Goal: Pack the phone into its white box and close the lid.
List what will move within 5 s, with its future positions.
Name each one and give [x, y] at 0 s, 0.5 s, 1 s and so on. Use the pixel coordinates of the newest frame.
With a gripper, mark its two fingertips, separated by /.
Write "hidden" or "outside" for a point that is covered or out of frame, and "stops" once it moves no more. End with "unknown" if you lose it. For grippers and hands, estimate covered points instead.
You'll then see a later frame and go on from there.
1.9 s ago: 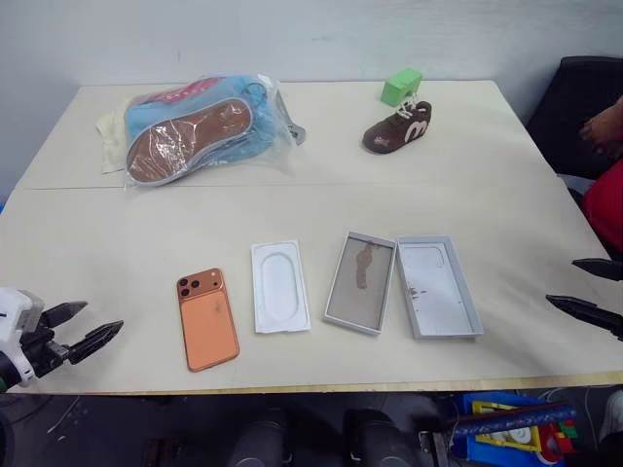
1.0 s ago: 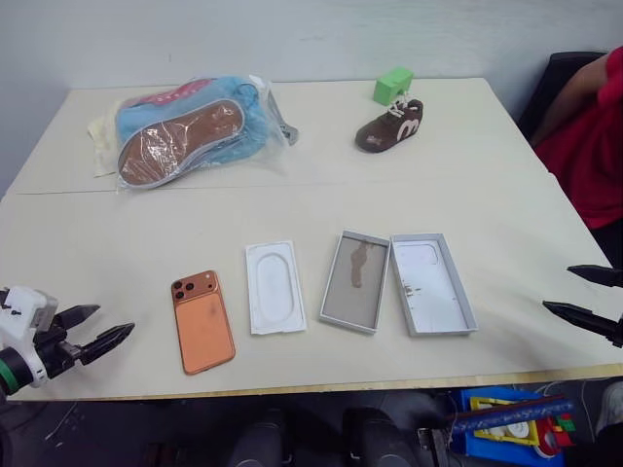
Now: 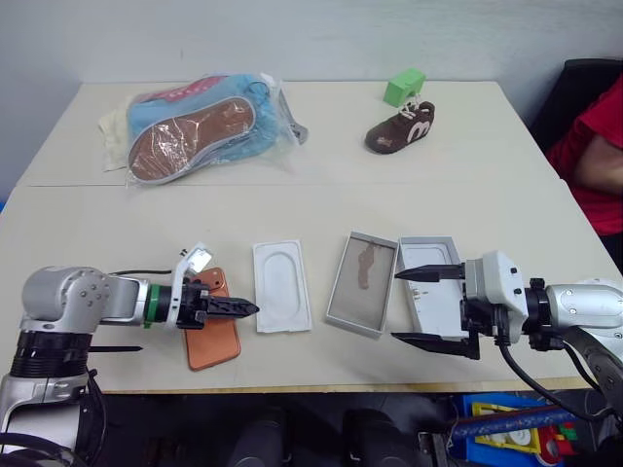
white tray insert: [281, 286] [291, 283] [289, 271] [282, 278] [325, 286] [339, 288] [344, 294] [343, 295] [346, 297] [340, 297] [347, 298]
white box base with grey interior: [362, 284] [367, 285] [360, 282] [352, 287] [350, 297] [348, 298] [347, 298] [343, 297] [346, 298] [340, 298] [347, 299]
left gripper: [260, 309]/[252, 307] [286, 308]/[279, 308] [274, 300]/[269, 302] [263, 308]/[258, 309] [304, 316]/[298, 316] [323, 318]/[318, 318] [328, 316]/[319, 312] [309, 310]/[296, 286] [263, 334]/[256, 294] [177, 351]/[169, 343] [194, 324]/[186, 327]
right gripper: [390, 334]/[393, 276] [385, 334]/[389, 275] [355, 344]/[362, 298] [349, 337]/[349, 332] [350, 359]/[352, 334] [394, 350]/[397, 297] [391, 343]/[396, 288] [360, 314]/[364, 276] [340, 302]/[342, 292] [290, 301]/[292, 298] [264, 309]/[266, 305]

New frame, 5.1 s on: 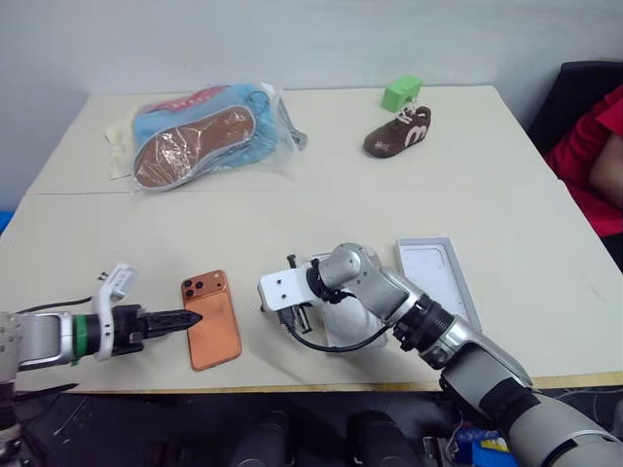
white tray insert: [349, 299] [358, 304] [360, 308] [361, 305] [354, 298] [351, 299] [352, 307] [349, 308] [348, 310] [349, 311] [354, 311]
white box base with grey interior: [349, 300] [358, 305] [360, 309] [361, 307] [354, 298] [351, 300] [352, 308] [349, 309] [348, 311] [349, 311] [354, 312]
orange phone: [211, 320] [242, 315] [244, 312] [291, 305] [357, 300] [346, 292] [343, 304] [337, 299] [336, 307] [338, 310] [348, 310]
white box lid with phone picture: [438, 288] [448, 297] [453, 303] [455, 300] [442, 286] [441, 284] [444, 286] [438, 284] [435, 282] [436, 283] [443, 285]
left gripper: [203, 317]/[195, 320] [247, 308]/[239, 311] [258, 320]/[249, 322] [309, 321]/[300, 323] [377, 312]/[370, 314] [379, 290]/[371, 292] [374, 305]/[366, 307] [357, 298]/[348, 300] [329, 311]/[319, 308] [303, 337]/[297, 317] [322, 346]/[319, 339]
right gripper: [261, 310]/[262, 306] [267, 312]/[268, 308] [291, 291]/[293, 287] [360, 298]/[366, 278] [409, 335]/[424, 287] [408, 328]/[424, 281] [392, 322]/[405, 274] [388, 324]/[401, 278] [385, 327]/[398, 279] [382, 329]/[391, 287] [385, 329]/[387, 319]

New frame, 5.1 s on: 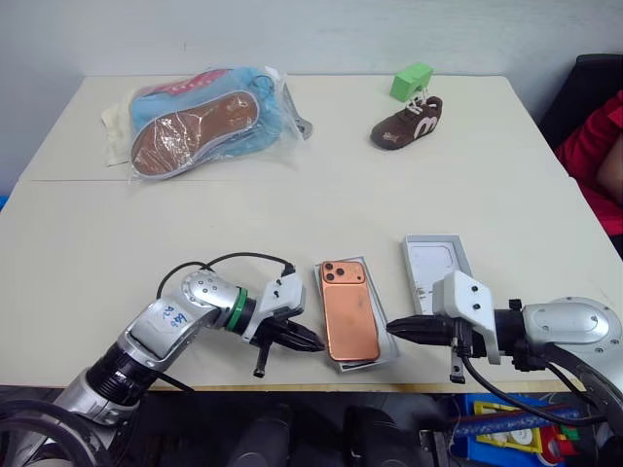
white box lid with phone picture: [445, 286] [443, 285] [440, 284] [440, 284] [436, 283] [387, 287] [327, 293] [268, 300] [295, 308] [327, 309] [354, 309]
left gripper: [325, 348]/[323, 343] [324, 347]/[322, 342] [306, 335]/[304, 329] [289, 320]/[288, 301] [280, 312]/[281, 263] [267, 313]/[266, 271] [251, 315]/[248, 284] [235, 317]/[231, 297] [260, 304]/[258, 296] [294, 294]/[292, 288] [321, 287]/[319, 283]
right gripper: [386, 329]/[386, 325] [369, 326]/[370, 322] [350, 327]/[352, 323] [370, 313]/[377, 311] [394, 291]/[413, 295] [357, 290]/[370, 294] [308, 295]/[318, 297] [259, 299]/[267, 301] [298, 324]/[303, 324] [343, 348]/[346, 346] [378, 368]/[379, 364]

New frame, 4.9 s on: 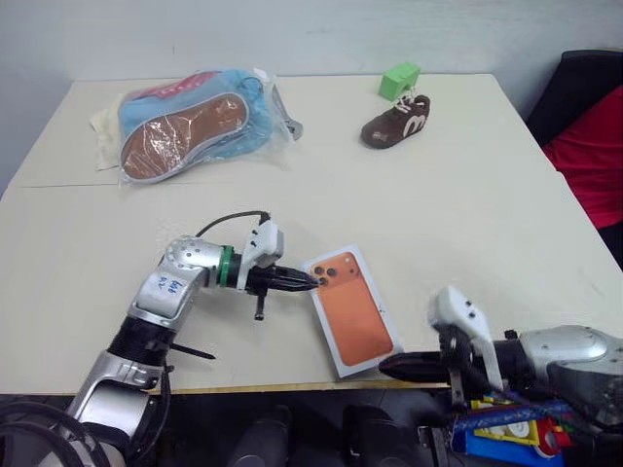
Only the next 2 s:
white box lid with phone picture: [351, 310] [362, 305] [366, 303] [364, 303] [361, 305]
left gripper: [320, 286]/[318, 282] [322, 290]/[320, 286] [329, 286]/[327, 283] [322, 282]/[321, 269] [238, 299]/[237, 263]
right gripper: [379, 368]/[380, 364] [377, 367]/[378, 363] [377, 356]/[378, 352] [398, 332]/[399, 316] [458, 333]/[461, 286]

